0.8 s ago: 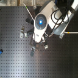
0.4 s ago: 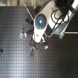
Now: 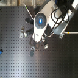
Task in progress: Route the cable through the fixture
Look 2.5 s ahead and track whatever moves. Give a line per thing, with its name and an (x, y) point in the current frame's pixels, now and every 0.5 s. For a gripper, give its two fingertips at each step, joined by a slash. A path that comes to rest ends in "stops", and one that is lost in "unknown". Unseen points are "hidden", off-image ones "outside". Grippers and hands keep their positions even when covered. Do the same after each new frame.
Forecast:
robot's right gripper: (40, 30)/(41, 29) (39, 28)/(40, 27) (40, 30)/(40, 29) (41, 31)/(41, 30) (39, 30)/(39, 29) (39, 31)/(39, 31)

